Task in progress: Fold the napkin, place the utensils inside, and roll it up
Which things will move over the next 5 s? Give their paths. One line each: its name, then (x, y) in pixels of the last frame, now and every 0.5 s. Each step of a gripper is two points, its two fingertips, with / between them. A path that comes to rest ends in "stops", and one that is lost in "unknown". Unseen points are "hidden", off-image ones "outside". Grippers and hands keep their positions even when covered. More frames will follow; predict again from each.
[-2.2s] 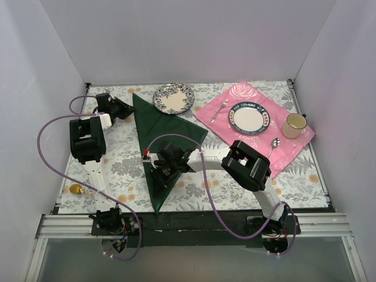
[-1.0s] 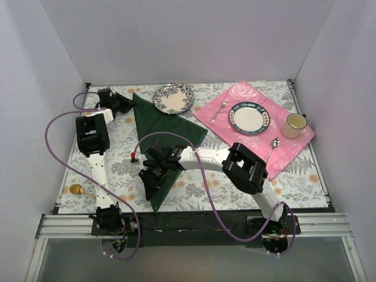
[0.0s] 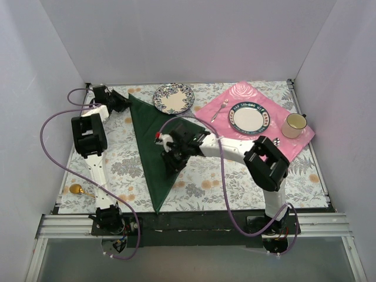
gold spoon: (81, 191) (81, 191) (81, 191) (81, 191) (81, 191) (81, 191) hidden (88, 194) (88, 194) (88, 194) (95, 187)
robot's left gripper: (131, 104)/(132, 101) (141, 112)/(142, 110) (143, 120)/(144, 120) (139, 128)/(140, 127) (130, 137)/(131, 136) (130, 138)/(131, 137) (128, 138)/(132, 134) (97, 157)/(109, 138) (85, 194)/(88, 173) (90, 204)/(89, 186) (87, 191)/(87, 190)
robot's right gripper: (167, 177)/(169, 176) (182, 143)/(187, 142) (181, 137)/(186, 136) (182, 136)/(187, 135) (183, 139)/(188, 138) (183, 138)/(188, 137) (181, 130)/(186, 129) (177, 120)/(186, 116) (183, 136)/(191, 132) (184, 132)/(192, 129) (185, 132)/(193, 128)

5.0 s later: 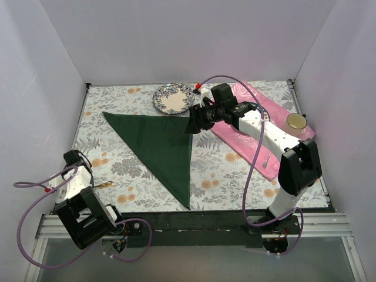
gold spoon: (96, 187) (121, 154) (155, 125) (163, 130) (165, 130) (161, 133) (164, 136) (165, 134) (166, 135) (163, 135) (152, 138)
robot's left gripper: (88, 190)/(88, 188) (117, 148)/(117, 146) (158, 122)/(159, 121) (167, 129)/(167, 129) (168, 128)/(169, 128) (157, 132)/(165, 129) (149, 126)/(154, 122) (166, 135)/(173, 131) (164, 135)/(168, 133) (165, 135)/(166, 134) (140, 135)/(141, 134)
robot's right gripper: (185, 132)/(193, 128) (186, 136)/(194, 133) (177, 155)/(182, 153) (165, 147)/(167, 145) (163, 150)/(163, 150) (168, 153)/(168, 153) (170, 154)/(170, 154) (169, 151)/(169, 151) (170, 151)/(170, 151) (169, 151)/(169, 151) (189, 138)/(196, 136)

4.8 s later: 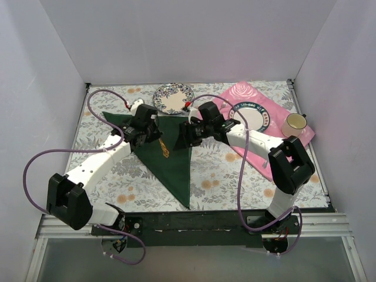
gold spoon: (158, 136) (140, 144) (139, 146) (136, 146) (137, 147) stops
robot's left gripper: (156, 134)/(158, 133) (140, 145)/(142, 144) (138, 148)/(140, 147) (136, 150)/(137, 149) (137, 151)/(138, 150) (139, 148)/(140, 148) (139, 150)/(140, 148) (137, 150)/(140, 148) (112, 130)/(128, 116) (102, 131)/(107, 123) (101, 119)/(106, 113)
robot's right gripper: (174, 148)/(180, 146) (194, 143)/(202, 140) (195, 146)/(202, 143) (196, 145)/(203, 143) (196, 145)/(203, 143) (196, 144)/(203, 142) (197, 145)/(204, 144) (198, 146)/(204, 144) (197, 147)/(204, 145) (198, 151)/(204, 149) (198, 154)/(204, 153)

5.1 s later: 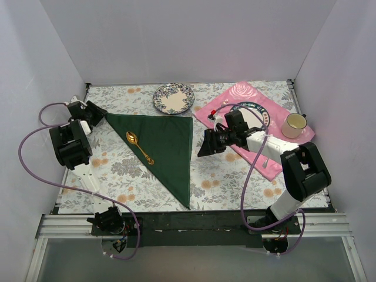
robot's left gripper: (101, 117)/(106, 111) (102, 115)/(106, 111) (103, 116)/(108, 110) (104, 115)/(107, 111) (106, 114)/(107, 113) (110, 107)/(111, 106) (130, 119)/(131, 118) (142, 138)/(143, 138) (145, 145)/(146, 145) (143, 150)/(145, 148) (140, 149)/(148, 142)

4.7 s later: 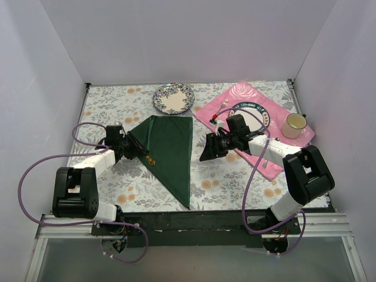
dark green napkin: (166, 150) (166, 150) (166, 150) (166, 150) (166, 150) (166, 150) (166, 150) (165, 149) (163, 146) (160, 141) (158, 139)
robot's left gripper: (142, 152)/(146, 148) (140, 145)/(147, 139) (149, 152)/(160, 147) (182, 194)/(190, 199) (182, 202)/(190, 209) (186, 201)/(193, 209) (186, 203)/(192, 209) (187, 201)/(188, 202) (175, 163)/(176, 163) (148, 141)/(149, 140) (140, 132)/(141, 131)
robot's right gripper: (200, 159)/(206, 157) (199, 159)/(205, 158) (200, 162)/(207, 160) (212, 154)/(221, 152) (217, 159)/(225, 157) (216, 160)/(225, 157) (216, 162)/(225, 160) (216, 162)/(224, 160) (214, 163)/(223, 161) stops

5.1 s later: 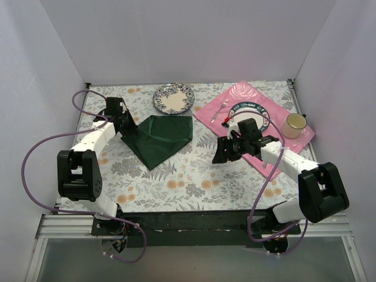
robot's left gripper: (137, 131)/(139, 130) (134, 132)/(135, 132) (133, 132)/(134, 131) (120, 129)/(130, 122) (120, 134)/(131, 126) (123, 134)/(130, 129) (127, 137)/(129, 136) (130, 138)/(131, 138) (131, 140)/(132, 139) (128, 141)/(131, 138) (127, 129)/(131, 125)
robot's right gripper: (213, 161)/(221, 159) (212, 161)/(220, 159) (212, 162)/(219, 160) (204, 154)/(211, 152) (178, 138)/(185, 136) (178, 139)/(185, 138) (176, 137)/(183, 135) (172, 137)/(179, 135) (171, 144)/(178, 143) (173, 145)/(179, 144) (172, 141)/(178, 140)

